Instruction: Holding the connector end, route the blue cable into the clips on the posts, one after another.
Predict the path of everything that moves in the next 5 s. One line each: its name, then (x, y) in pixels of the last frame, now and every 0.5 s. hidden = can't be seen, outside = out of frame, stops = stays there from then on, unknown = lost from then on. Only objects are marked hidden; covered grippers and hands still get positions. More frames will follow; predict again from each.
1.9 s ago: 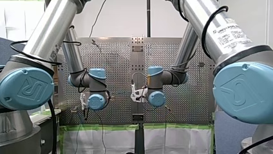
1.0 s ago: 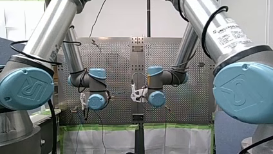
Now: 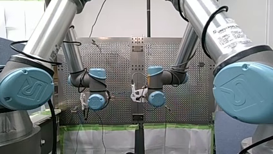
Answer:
blue cable: (102, 123) (102, 123) (102, 123) (102, 123) (102, 123) (101, 123) (99, 124) (99, 125) (99, 124) (99, 119) (99, 112)
robot's left gripper: (107, 94) (107, 94) (107, 94) (107, 94) (107, 94) (107, 94) (107, 94) (107, 100) (107, 101) (105, 93) (105, 83)
robot's right gripper: (145, 91) (145, 91) (145, 91) (145, 91) (145, 91) (147, 98) (148, 105) (148, 105) (148, 105) (146, 93) (140, 75)

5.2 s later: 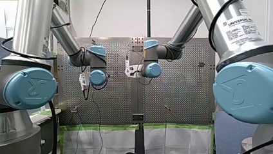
blue cable: (99, 110) (93, 101) (87, 92) (86, 89) (82, 86) (81, 85) (80, 85) (79, 84) (76, 83) (74, 82) (74, 82)
robot's left gripper: (105, 76) (103, 62) (99, 50) (95, 49) (88, 44) (86, 39) (86, 40) (85, 41) stops
robot's right gripper: (136, 71) (129, 64) (127, 56) (125, 47) (120, 48) (117, 40) (116, 42) (116, 42) (117, 41) (117, 44) (120, 44)

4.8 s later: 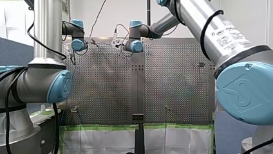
blue cable: (72, 82) (76, 84) (78, 84) (78, 84) (78, 84) (82, 85) (84, 84) (84, 83) (84, 83) (84, 83) (82, 83)
robot's left gripper: (86, 44) (87, 45) (86, 46) (85, 47) (83, 52) (88, 55) (89, 44) (87, 43) (89, 40) (91, 39) (92, 38)
robot's right gripper: (119, 45) (122, 43) (123, 45) (125, 46) (126, 46) stops

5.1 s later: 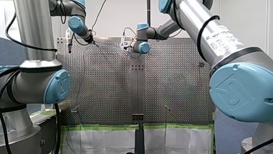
robot's left gripper: (92, 38) (91, 38) (96, 38) (103, 38) (104, 43) (106, 42) (107, 46) (107, 45) (106, 45) (106, 45) (111, 51)
robot's right gripper: (127, 47) (127, 48) (129, 48) (127, 48) (127, 48) (127, 47) (128, 47) (128, 47) (128, 47) (128, 48) (131, 55)

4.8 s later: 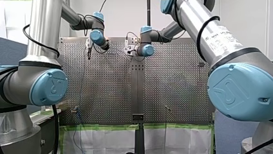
blue cable: (81, 82) (80, 78) (77, 75) (76, 71) (77, 67) (77, 62) (80, 57) (83, 53) (87, 51) (92, 51) (97, 52)
robot's left gripper: (108, 46) (112, 54) (115, 65) (117, 69) (119, 80) (123, 86) (127, 96) (131, 103) (135, 109) (139, 110) (144, 111)
robot's right gripper: (130, 52) (132, 58) (135, 66) (138, 79) (141, 85) (144, 94) (149, 100) (153, 107) (159, 112) (164, 114) (173, 116)

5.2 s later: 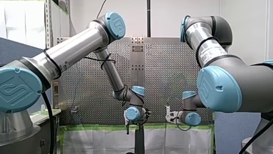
blue cable: (99, 53) (101, 54) (102, 56) (104, 57) (104, 57) (105, 58) (105, 59) stops
robot's left gripper: (148, 113) (154, 109) (156, 113) (159, 112) (161, 114) (160, 112) (161, 114) (162, 113) (164, 113) stops
robot's right gripper: (176, 116) (177, 117) (182, 118) (183, 117) (185, 116) (187, 114) (189, 115) (192, 114) (192, 114) (192, 115) (190, 114)

